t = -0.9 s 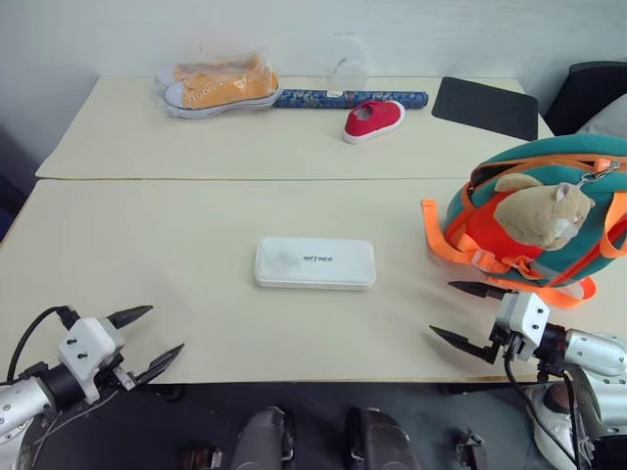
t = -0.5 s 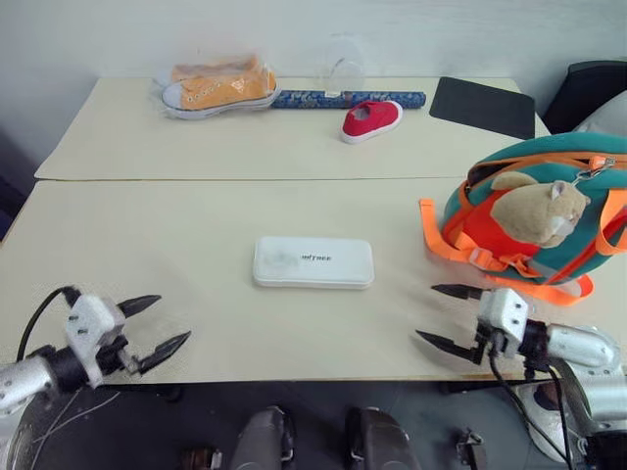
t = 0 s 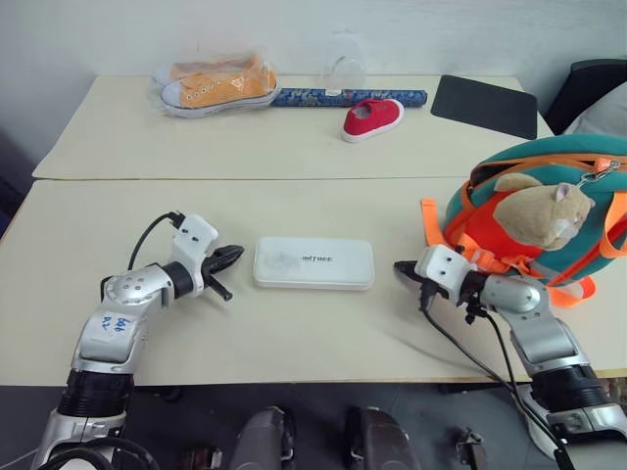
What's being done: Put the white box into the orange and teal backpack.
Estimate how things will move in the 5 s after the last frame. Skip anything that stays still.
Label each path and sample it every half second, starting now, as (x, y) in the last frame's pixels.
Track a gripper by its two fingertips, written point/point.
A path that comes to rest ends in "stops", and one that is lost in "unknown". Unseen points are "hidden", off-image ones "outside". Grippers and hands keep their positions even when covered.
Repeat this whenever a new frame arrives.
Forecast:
white box: (315, 262) (317, 278) (319, 293) (319, 296) (312, 295) (316, 295) (331, 267) (334, 285) (277, 248) (230, 224) (263, 198)
orange and teal backpack: (542, 214) (542, 214) (542, 214) (542, 214) (542, 214) (542, 214) (542, 214) (542, 214) (508, 207) (448, 224) (451, 245)
plush hamster zipper charm: (542, 212) (542, 212) (542, 212) (542, 212) (542, 212) (542, 212) (542, 212) (542, 212) (429, 168) (361, 204) (392, 244)
left gripper: (244, 249)/(241, 254) (232, 272)/(234, 278) (220, 296)/(228, 302) (246, 281)/(246, 285) (285, 278)/(277, 285) (299, 292)/(290, 295) (308, 284)/(300, 289) (307, 302)/(300, 305) (261, 268)/(254, 273) (219, 246)/(212, 252) (266, 226)/(260, 235)
right gripper: (394, 263)/(395, 267) (398, 283)/(398, 286) (402, 302)/(402, 305) (392, 293)/(392, 296) (372, 283)/(373, 286) (378, 293)/(379, 296) (537, 321)/(505, 341) (529, 255)/(527, 260) (420, 243)/(420, 249) (378, 285)/(380, 290) (429, 313)/(434, 317)

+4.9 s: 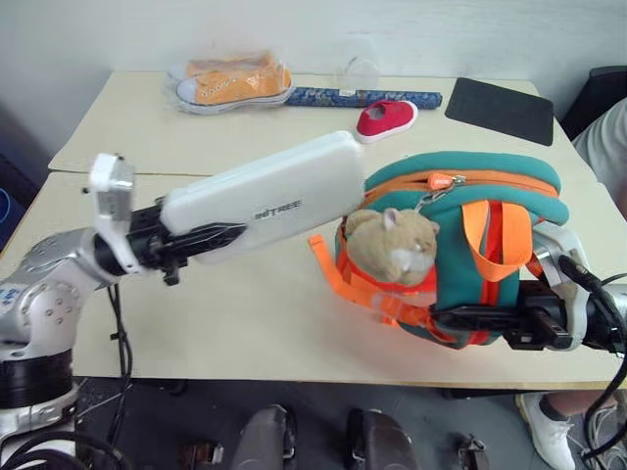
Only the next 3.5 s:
orange and teal backpack: (451, 245) (454, 244) (454, 242) (454, 238) (458, 234) (458, 231) (453, 232) (454, 236)
plush hamster zipper charm: (392, 245) (391, 242) (391, 241) (395, 237) (406, 225) (405, 208) (312, 175) (322, 246)
left gripper: (247, 227)/(240, 234) (345, 223)/(338, 238) (388, 207)/(381, 241) (368, 190)/(361, 250) (378, 198)/(377, 252) (372, 200)/(378, 221) (295, 168)/(299, 181) (308, 245)/(312, 258)
right gripper: (431, 314)/(436, 318) (421, 309)/(427, 313) (415, 303)/(421, 307) (416, 294)/(422, 298) (417, 285)/(423, 289) (414, 284)/(420, 288) (423, 288)/(428, 292) (414, 279)/(419, 284)

